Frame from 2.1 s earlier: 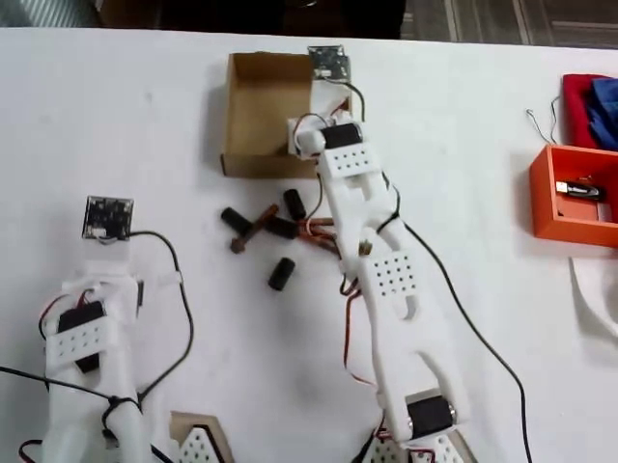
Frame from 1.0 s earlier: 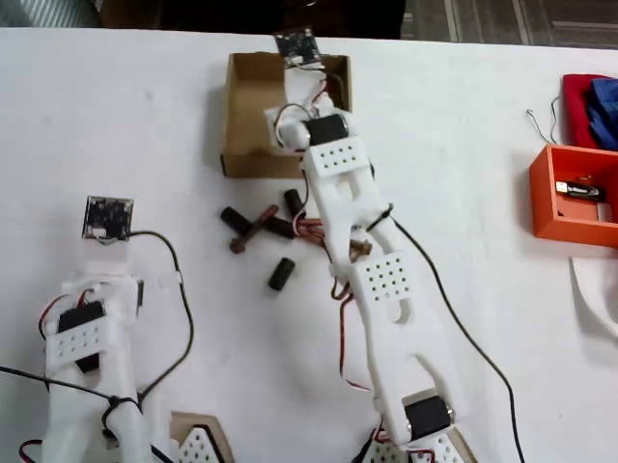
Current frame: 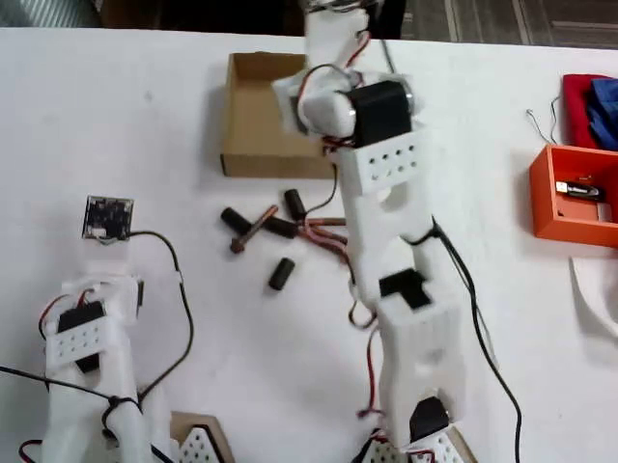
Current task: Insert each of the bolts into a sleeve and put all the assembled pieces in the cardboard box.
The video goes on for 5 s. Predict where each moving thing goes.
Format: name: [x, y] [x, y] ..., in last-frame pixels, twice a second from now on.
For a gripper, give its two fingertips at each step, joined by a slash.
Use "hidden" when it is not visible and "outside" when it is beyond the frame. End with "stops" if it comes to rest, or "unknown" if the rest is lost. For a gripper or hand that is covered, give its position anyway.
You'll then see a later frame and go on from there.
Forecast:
left gripper: [118, 304]/[131, 304] [89, 305]/[102, 302] [85, 305]/[99, 301] [82, 305]/[95, 299] [81, 305]/[95, 299] [81, 305]/[95, 299] [81, 305]/[95, 299] [83, 305]/[96, 299] [84, 305]/[98, 299] [84, 305]/[98, 299] [99, 291]/[114, 288]
right gripper: [307, 127]/[337, 120] [271, 222]/[297, 210] [265, 247]/[290, 234] [259, 273]/[283, 257] [265, 280]/[287, 264] [274, 283]/[293, 266] [266, 270]/[286, 252] [267, 274]/[288, 257] [272, 284]/[294, 268] [273, 281]/[291, 269] [300, 258]/[317, 251]

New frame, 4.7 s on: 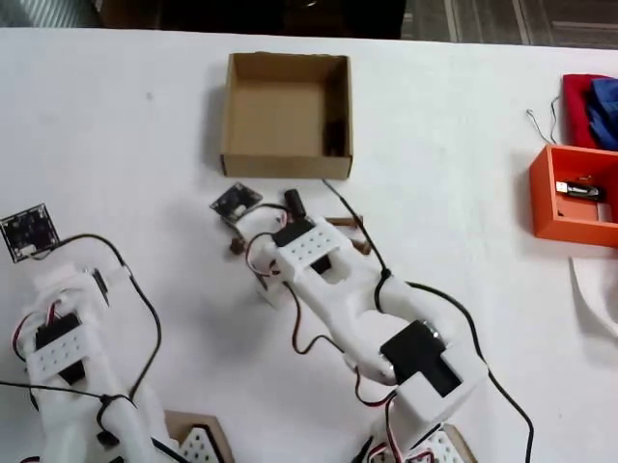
black sleeve: hidden hidden [479, 122] [481, 94] [481, 93] [481, 93] [475, 92] [461, 87] [448, 83] stops
left gripper: [84, 305]/[98, 299] [109, 282]/[125, 281] [218, 249]/[238, 263] [221, 230]/[244, 247] [232, 229]/[256, 248] [239, 228]/[264, 248] [237, 231]/[259, 249] [230, 240]/[247, 256] [223, 248]/[235, 264] [197, 249]/[208, 266] [166, 247]/[178, 266]
right gripper: [273, 279]/[290, 269] [318, 244]/[335, 238] [467, 128]/[491, 130] [468, 99]/[492, 102] [469, 99]/[493, 102] [469, 99]/[493, 102] [462, 98]/[486, 100] [449, 94]/[473, 96] [435, 90]/[460, 92] stops

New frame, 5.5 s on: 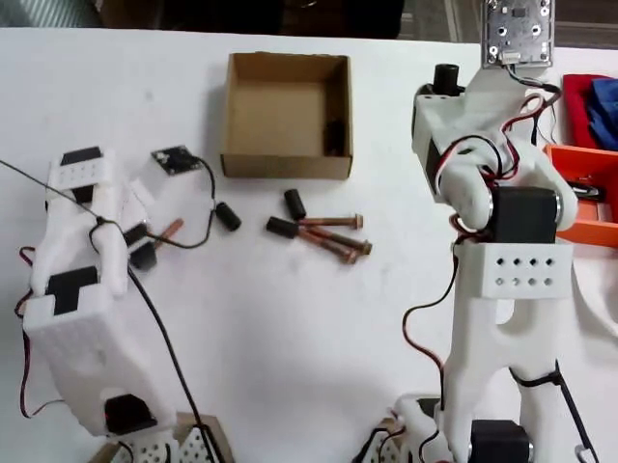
copper-coloured bolt: [157, 239] [153, 237] [152, 235] [159, 242] [168, 255] [178, 269] stops
left gripper: [136, 246]/[148, 266] [138, 238]/[147, 253] [140, 234]/[149, 246] [141, 223]/[151, 234] [141, 204]/[152, 215] [141, 185]/[154, 196] [145, 195]/[158, 208] [152, 225]/[164, 241] [159, 254]/[170, 273] [159, 267]/[170, 286] [155, 265]/[164, 284]

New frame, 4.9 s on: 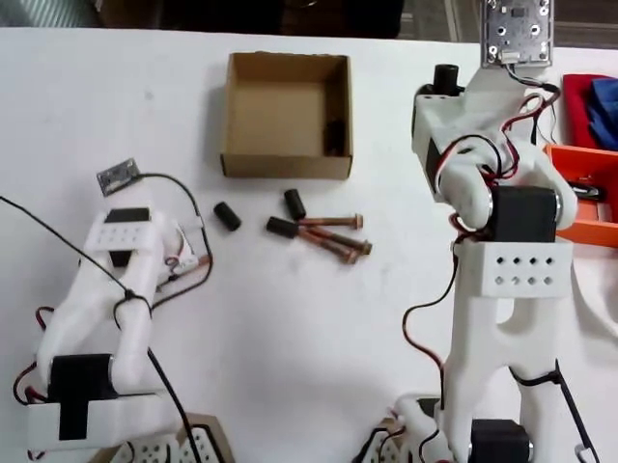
copper-coloured bolt: [180, 272] [178, 262] [178, 264] [178, 264] [178, 263] [183, 226] [187, 202] stops
left gripper: [156, 267]/[165, 286] [150, 258]/[157, 277] [148, 266]/[157, 285] [150, 266]/[159, 283] [153, 262]/[163, 283] [152, 232]/[164, 254] [150, 191]/[164, 209] [167, 172]/[183, 190] [163, 179]/[181, 195] [161, 181]/[180, 197] [162, 189]/[179, 195]

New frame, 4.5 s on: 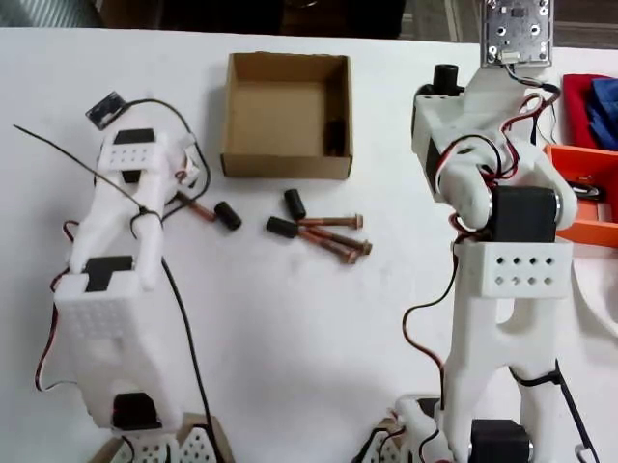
black sleeve: [445, 82] [445, 82] [445, 82] [445, 82] [445, 82] [445, 82] [445, 82] [445, 82] [445, 82] [398, 108] [334, 143]
copper-coloured bolt: [187, 202] [185, 203] [177, 200] [148, 197] [136, 245] [152, 264] [161, 275] [161, 272] [150, 253] [143, 215] [152, 138]
left gripper: [161, 181]/[180, 197] [162, 189]/[179, 195] [159, 192]/[174, 191] [141, 191]/[155, 195] [132, 234]/[146, 236] [147, 250]/[162, 254] [157, 259]/[172, 264] [157, 256]/[172, 260] [145, 237]/[160, 240] [135, 206]/[152, 207] [141, 129]/[162, 127]
right gripper: [433, 90]/[458, 91] [433, 90]/[458, 91] [433, 90]/[458, 91] [433, 90]/[458, 91] [433, 90]/[458, 91] [433, 90]/[458, 91] [433, 90]/[458, 91] [433, 90]/[458, 91] [433, 90]/[458, 91] [386, 116]/[410, 114] [323, 150]/[345, 144]

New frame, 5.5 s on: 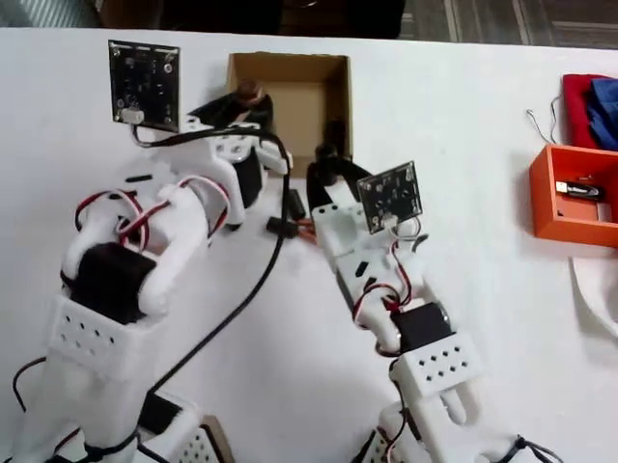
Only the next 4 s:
black sleeve: [326, 161] [326, 157] [328, 158] [328, 158] hidden hidden hidden [343, 156] [352, 154]
copper-coloured bolt: [248, 106] [261, 83] [294, 90] [317, 98] [326, 106] [332, 119] [333, 141] [341, 147] [352, 148]
left gripper: [238, 95]/[260, 101] [250, 73]/[272, 79] [283, 80]/[305, 89] [307, 88]/[328, 98] [316, 97]/[335, 107] [322, 110]/[342, 121] [319, 128]/[342, 142] [307, 102]/[338, 129] [129, 70]/[168, 78]
right gripper: [316, 167]/[338, 161] [316, 163]/[338, 157] [317, 164]/[339, 158] [319, 163]/[342, 157] [324, 160]/[347, 153] [327, 157]/[350, 150] [326, 158]/[350, 151] [330, 158]/[354, 152] [340, 154]/[364, 149]

